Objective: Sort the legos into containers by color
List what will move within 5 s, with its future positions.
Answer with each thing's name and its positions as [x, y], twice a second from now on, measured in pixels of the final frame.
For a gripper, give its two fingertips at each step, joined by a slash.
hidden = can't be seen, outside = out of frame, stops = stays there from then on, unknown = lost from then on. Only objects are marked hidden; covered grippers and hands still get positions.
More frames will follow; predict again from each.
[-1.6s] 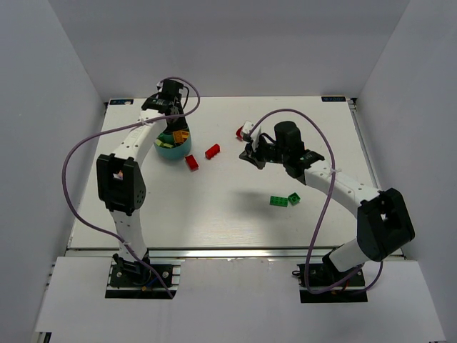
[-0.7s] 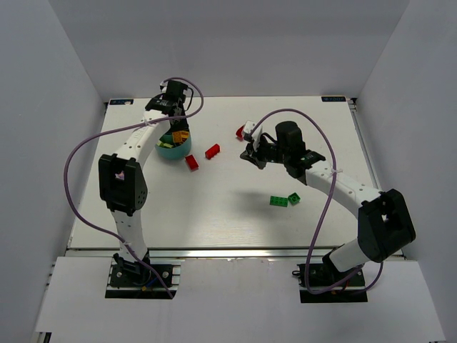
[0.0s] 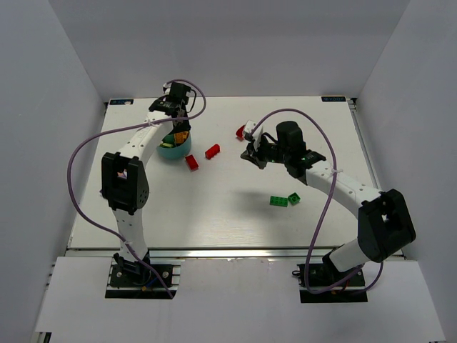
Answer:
robot's left gripper: [174, 131]/[182, 130] [171, 135]/[185, 133] [168, 127]/[188, 123] [144, 134]/[165, 123] [138, 182]/[152, 169] [136, 191]/[144, 181] [129, 187]/[137, 178] [113, 174]/[126, 165] [113, 171]/[125, 166] [116, 170]/[123, 167] [124, 166]/[129, 163]
robot's right gripper: [241, 156]/[241, 156] [241, 157]/[241, 157] [239, 161]/[242, 155] [243, 139]/[251, 128] [254, 157]/[263, 145] [261, 172]/[263, 161] [259, 175]/[260, 167] [258, 177]/[260, 168] [254, 166]/[256, 156] stops

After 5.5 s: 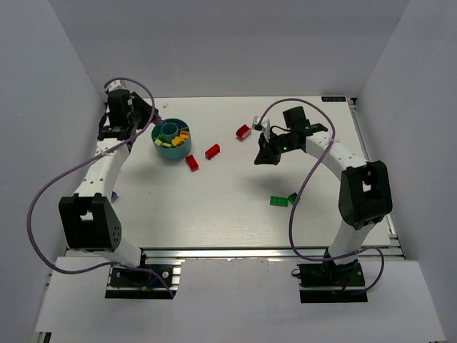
purple and tan lego piece: [156, 119] [179, 102] [179, 108] [179, 118] [179, 122] stops
purple lego brick: [109, 193] [109, 193] [109, 193] [109, 193] [109, 193] [109, 193] [109, 193] [109, 193] [109, 193] [110, 193] [122, 174]
robot's left gripper: [152, 114]/[157, 110] [174, 97]/[179, 94] [172, 104]/[177, 101] [173, 116]/[178, 114] [172, 118]/[177, 115] [171, 114]/[177, 110] [102, 150]/[115, 132] [98, 202]/[111, 183] [98, 201]/[110, 187] [101, 196]/[108, 189] [116, 177]/[119, 169]
robot's right gripper: [254, 162]/[254, 162] [255, 164]/[255, 164] [255, 165]/[255, 165] [255, 165]/[255, 165] [255, 165]/[255, 165] [255, 166]/[255, 166] [253, 177]/[256, 161] [245, 174]/[246, 164] [239, 171]/[240, 159] [237, 170]/[238, 159] [236, 163]/[237, 159]

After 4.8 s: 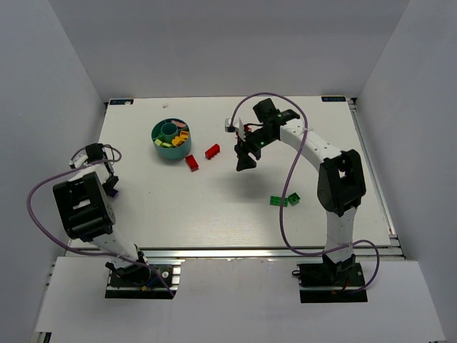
purple lego brick: [111, 192] [137, 147] [158, 116] [161, 111] [152, 120] [153, 126] hidden [143, 123] hidden hidden hidden
robot's left gripper: [104, 195]/[109, 188] [133, 146]/[137, 139] [155, 116]/[159, 108] [154, 107]/[159, 101] [147, 124]/[153, 119] [145, 126]/[151, 122] [145, 128]/[152, 123] [141, 125]/[148, 119] [121, 129]/[127, 122] [117, 143]/[124, 135] [117, 144]/[124, 136]
robot's right gripper: [236, 170]/[238, 158] [237, 155]/[237, 155] [234, 148]/[234, 146] [232, 149]/[233, 147] [233, 149]/[234, 147] [233, 149]/[234, 147] [233, 149]/[234, 147] [225, 156]/[224, 149] [183, 172]/[179, 161] [167, 175]/[165, 161] [171, 166]/[171, 151]

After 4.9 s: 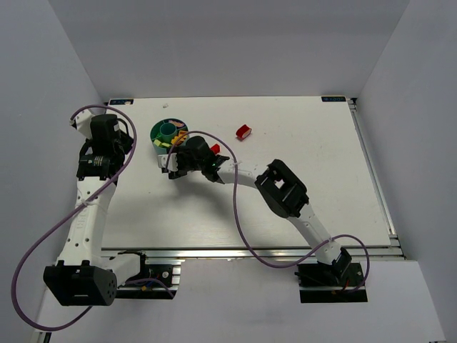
purple lego brick: hidden hidden hidden [145, 139] [158, 116] [168, 108] [164, 110] [165, 113] [172, 110] [181, 94] [196, 102]
robot's left gripper: [117, 144]/[124, 136] [118, 144]/[125, 136] [123, 146]/[129, 139] [139, 135]/[145, 129] [154, 114]/[159, 109] [164, 107]/[168, 101] [157, 109]/[162, 103] [157, 108]/[162, 102] [171, 100]/[176, 95] [181, 94]/[186, 90] [190, 96]/[195, 91]
robot's right gripper: [169, 167]/[169, 152] [176, 164]/[176, 150] [187, 160]/[188, 146] [192, 147]/[192, 147] [213, 146]/[213, 146] [221, 148]/[221, 148] [226, 147]/[226, 147] [226, 147]/[226, 147] [210, 117]/[218, 107] [203, 119]/[211, 116] [192, 115]/[203, 110]

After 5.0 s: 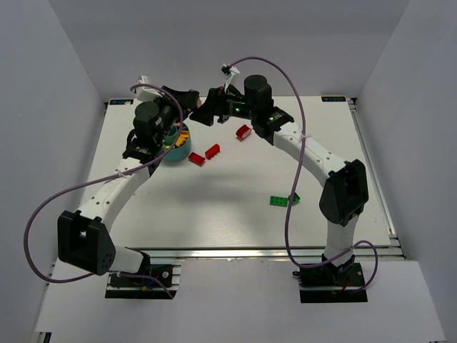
purple lego brick: [196, 102] [193, 107] [193, 112] [191, 114] [190, 116] [192, 119] [195, 121] [197, 120] [200, 125] [201, 129] [202, 130]
robot's left gripper: [191, 96]/[196, 91] [188, 103]/[193, 98] [187, 107]/[192, 102] [186, 109]/[190, 104] [184, 109]/[187, 104] [185, 114]/[190, 105] [187, 116]/[194, 106] [174, 115]/[181, 103] [180, 117]/[188, 109] [186, 128]/[195, 121] [188, 127]/[197, 120]
robot's right gripper: [191, 115]/[202, 110] [194, 115]/[204, 111] [187, 125]/[195, 119] [188, 117]/[193, 114] [187, 116]/[191, 112] [190, 121]/[193, 118] [195, 122]/[197, 119] [201, 123]/[203, 120] [205, 129]/[207, 125] stops

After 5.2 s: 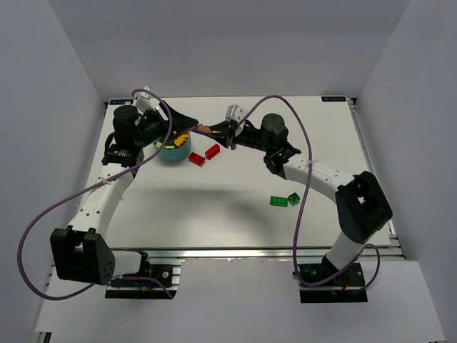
purple lego brick: [202, 130] [203, 130] [190, 123] [161, 109] [156, 112] [160, 116] [162, 119] [162, 121] [162, 122] [155, 127] [146, 133]
robot's left gripper: [190, 127]/[197, 121] [194, 129]/[199, 126] [190, 129]/[195, 125] [148, 101]/[155, 95] [149, 112]/[156, 107] [153, 114]/[160, 110] [158, 120]/[165, 116] [158, 121]/[165, 117] [158, 121]/[165, 117] [159, 126]/[168, 121] [159, 124]/[160, 123]
robot's right gripper: [206, 132]/[207, 128] [205, 132]/[207, 128] [202, 140]/[211, 117] [231, 135]/[231, 135] [235, 143]/[235, 143] [236, 145]/[236, 145] stops

